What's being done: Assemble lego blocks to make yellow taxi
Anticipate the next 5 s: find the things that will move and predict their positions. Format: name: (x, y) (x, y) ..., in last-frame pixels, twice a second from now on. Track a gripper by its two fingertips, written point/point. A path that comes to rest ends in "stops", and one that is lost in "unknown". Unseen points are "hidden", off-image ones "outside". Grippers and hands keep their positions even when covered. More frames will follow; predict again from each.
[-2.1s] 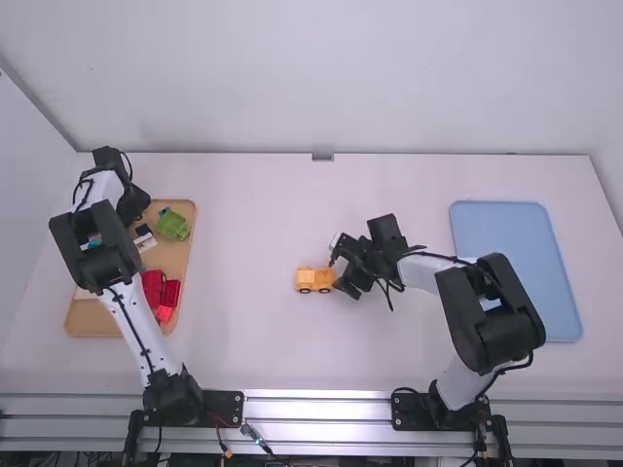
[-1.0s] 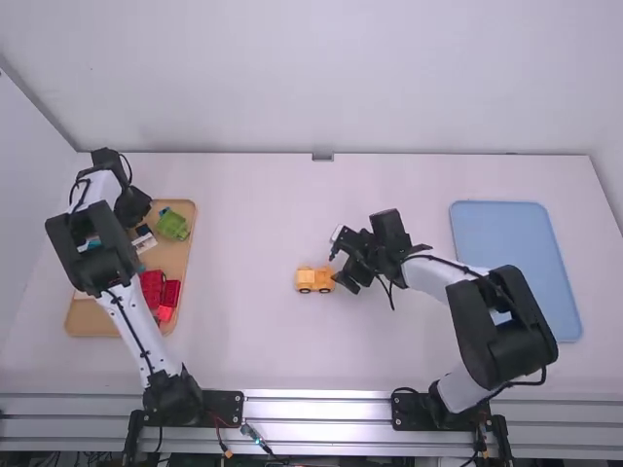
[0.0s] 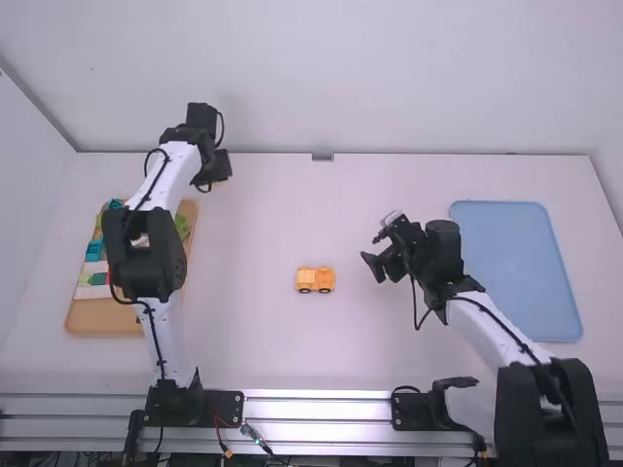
small yellow lego block: (216, 180) hidden (353, 266) (363, 274) (365, 276) (363, 275) stops
robot's left gripper: (206, 177)/(217, 175) (301, 198)/(311, 203) (340, 242)/(344, 251) (366, 275)/(366, 286) (370, 268)/(371, 279) (364, 273)/(365, 283) (362, 275)/(362, 285) (359, 261)/(362, 296) (331, 221)/(336, 258) (303, 221)/(314, 259) (300, 239)/(307, 279)
robot's right gripper: (361, 252)/(390, 228) (404, 260)/(443, 247) (410, 261)/(451, 249) (413, 265)/(453, 254) (411, 271)/(451, 256) (403, 271)/(442, 253) (402, 270)/(441, 253) (402, 271)/(441, 253) (396, 268)/(432, 245) (357, 276)/(378, 242) (351, 289)/(359, 252)

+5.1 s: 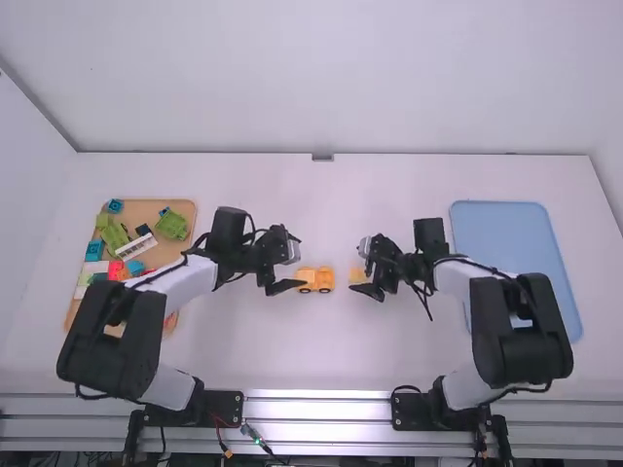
small yellow lego block: (358, 275) (358, 275) (359, 275) (359, 276) (356, 278) (355, 279) (341, 271) (327, 271) (322, 277) stops
robot's left gripper: (301, 243)/(306, 282) (308, 248)/(310, 286) (307, 248)/(311, 285) (307, 251)/(310, 288) (307, 252)/(310, 290) (311, 256)/(315, 293) (314, 262)/(318, 298) (315, 270)/(317, 293) stops
robot's right gripper: (351, 286)/(358, 249) (351, 292)/(354, 261) (354, 284)/(356, 267) (354, 280)/(355, 270) (350, 283)/(350, 274) (350, 286)/(350, 277) (334, 278)/(334, 268) (322, 277)/(321, 267) (320, 284)/(320, 274) (318, 284)/(318, 274) (316, 281)/(316, 271)

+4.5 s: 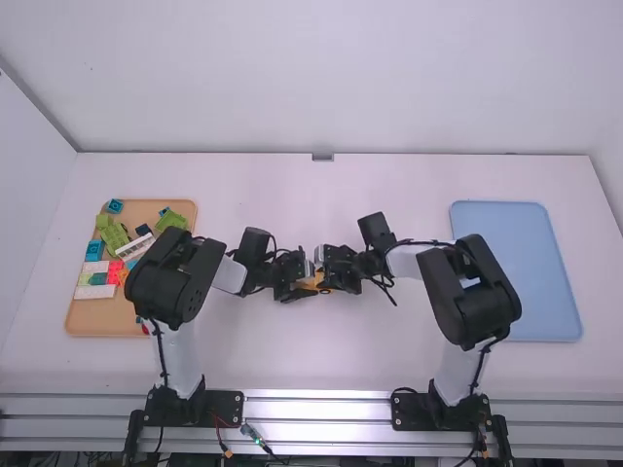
robot's left gripper: (315, 269)/(317, 293) (315, 269)/(317, 292) (315, 270)/(316, 292) (315, 270)/(316, 292) (315, 270)/(316, 292) (315, 270)/(316, 292) (313, 269)/(315, 290) (314, 268)/(316, 290) (312, 261)/(315, 295) (287, 240)/(296, 275) (174, 221)/(216, 222)
robot's right gripper: (318, 284)/(318, 274) (316, 281)/(316, 271) (315, 287)/(316, 268) (318, 285)/(320, 262) (321, 272)/(321, 272) (318, 276)/(318, 276) (316, 273)/(316, 273) (321, 262)/(326, 237) (330, 262)/(345, 228) stops

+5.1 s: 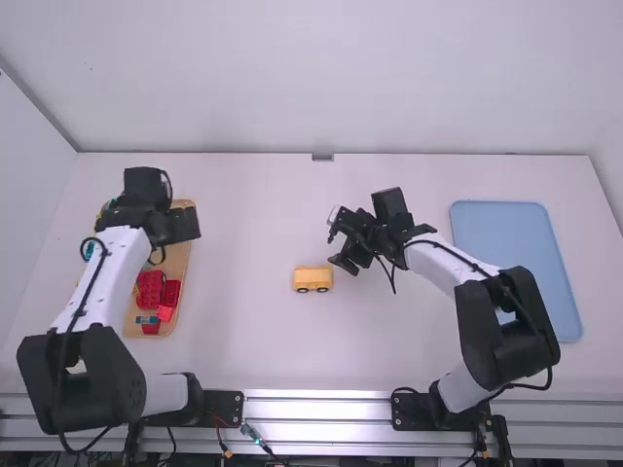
orange lego block: hidden hidden hidden (127, 281) (127, 281) hidden hidden hidden hidden hidden (247, 216)
robot's left gripper: (146, 236)/(188, 226) (90, 280)/(120, 255) (107, 291)/(131, 274) (111, 290)/(132, 277) (113, 290)/(134, 278) (117, 290)/(137, 279) (120, 288)/(138, 279) (124, 286)/(134, 281) (122, 285)/(132, 280) (136, 242)/(147, 238) (262, 214)/(269, 220)
robot's right gripper: (330, 258)/(345, 225) (330, 256)/(345, 223) (330, 255)/(347, 223) (331, 254)/(349, 222) (331, 254)/(349, 222) (331, 255)/(349, 223) (332, 256)/(349, 224) (332, 256)/(349, 225) (332, 256)/(349, 225) (319, 245)/(337, 214) (313, 239)/(318, 203)

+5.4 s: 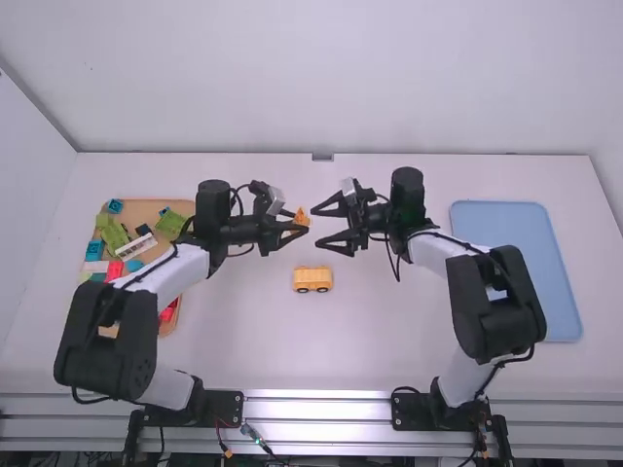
orange lego block: (302, 219) (309, 225) (314, 229) (314, 227) (313, 227) (319, 224) (324, 220) (352, 238) (371, 270) (371, 276) (371, 280)
robot's left gripper: (304, 220)/(308, 228) (314, 230)/(315, 239) (318, 232)/(319, 242) (318, 228)/(319, 238) (318, 229)/(319, 239) (317, 218)/(320, 249) (309, 223)/(320, 251) (299, 219)/(316, 245) (287, 219)/(302, 247) (284, 213)/(299, 243) (283, 213)/(298, 243)
robot's right gripper: (316, 243)/(311, 213) (310, 239)/(307, 217) (308, 238)/(306, 218) (312, 237)/(309, 219) (312, 232)/(311, 222) (310, 232)/(309, 223) (315, 214)/(318, 207) (345, 230)/(353, 223) (364, 272)/(368, 263) (363, 280)/(365, 270) (364, 280)/(365, 270)

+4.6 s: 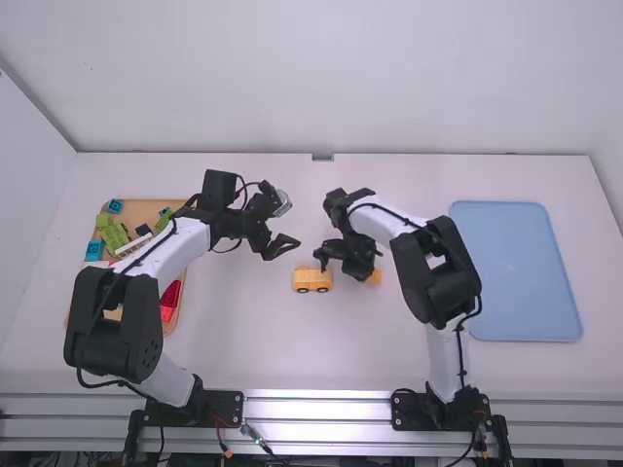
robot's left gripper: (283, 213)/(299, 243) (283, 213)/(298, 243) (282, 210)/(298, 240) (294, 222)/(298, 261) (300, 241)/(302, 281) (304, 243)/(306, 281) stops
robot's right gripper: (362, 278)/(363, 268) (364, 284)/(365, 266) (354, 281)/(358, 248) (356, 265)/(366, 229) (351, 279)/(363, 244) (361, 293)/(370, 262) (364, 296)/(372, 271) (364, 292)/(369, 274) (371, 292)/(377, 276) (369, 291)/(373, 278) (366, 292)/(371, 279)

